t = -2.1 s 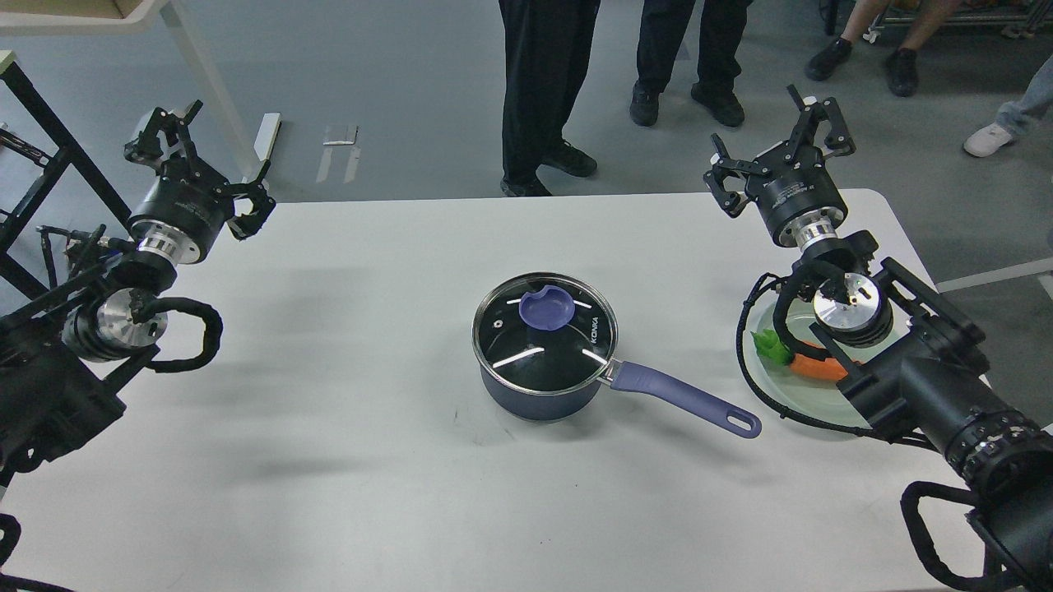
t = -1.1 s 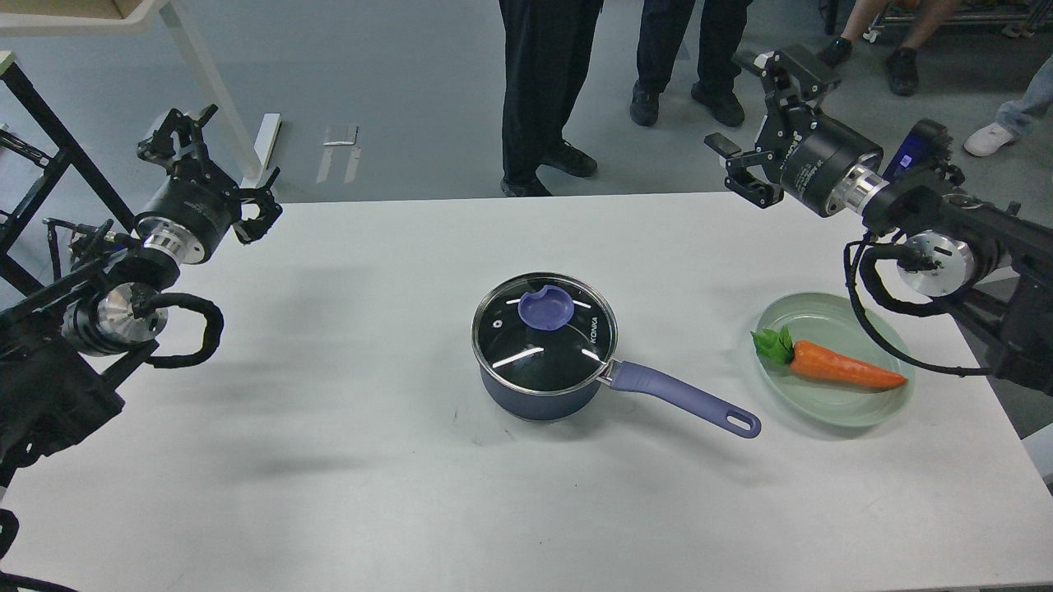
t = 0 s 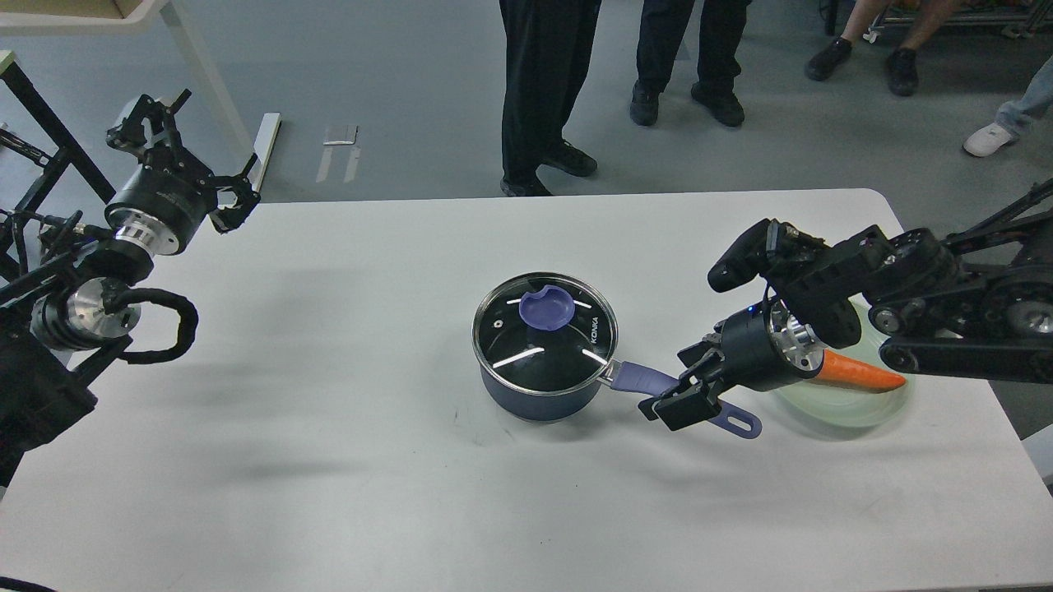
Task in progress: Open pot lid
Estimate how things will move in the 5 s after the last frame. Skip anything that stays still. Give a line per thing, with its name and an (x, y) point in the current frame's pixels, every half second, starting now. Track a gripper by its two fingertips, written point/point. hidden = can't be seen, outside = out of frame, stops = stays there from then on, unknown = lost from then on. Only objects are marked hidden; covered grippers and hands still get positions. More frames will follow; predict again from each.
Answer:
glass lid with blue knob: (545, 332) (545, 332) (544, 332) (543, 332) (543, 332) (543, 332) (543, 332) (543, 332) (541, 328) (538, 319) (517, 301)
robot's left gripper: (180, 95)/(243, 153) (176, 94)/(239, 152) (232, 83)/(282, 148) (387, 94)/(389, 155) (537, 195)/(494, 182) (555, 318)/(519, 264) (549, 333)/(515, 280) (557, 334)/(523, 282) (553, 345)/(522, 296) (552, 331)/(535, 303) (528, 297)/(511, 270)
robot's right gripper: (645, 408)/(681, 363) (655, 423)/(671, 391) (657, 408)/(666, 391) stops

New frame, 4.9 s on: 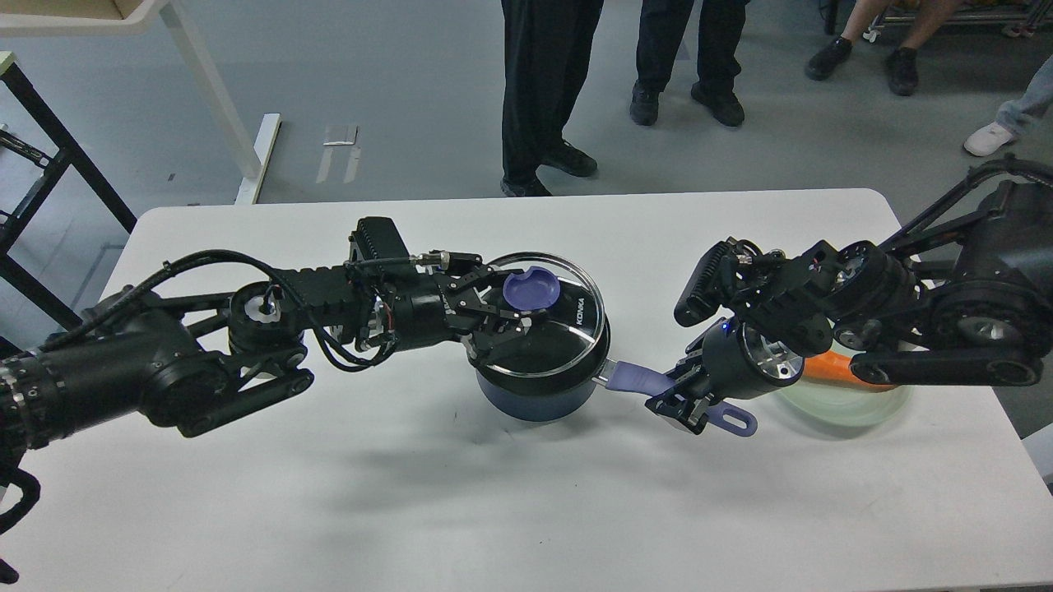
glass lid with blue knob: (535, 312) (421, 283) (319, 328) (302, 360) (304, 373) stops
robot's left gripper: (542, 310)/(525, 283) (393, 272)/(373, 250) (321, 331)/(300, 312) (306, 355)/(284, 335) (308, 365)/(284, 345) (311, 378)/(278, 350) (310, 361)/(266, 328) (262, 210)/(215, 215) (182, 96)/(175, 150) (218, 109)/(245, 171) (239, 103)/(278, 163)
robot's right gripper: (654, 405)/(662, 389) (653, 402)/(661, 386) (649, 406)/(657, 390) (650, 406)/(658, 390) (650, 406)/(658, 390) (650, 406)/(658, 389) (645, 418)/(668, 372) (619, 383)/(657, 335) (617, 151)/(665, 154) (702, 82)/(710, 143) (753, 66)/(709, 134)

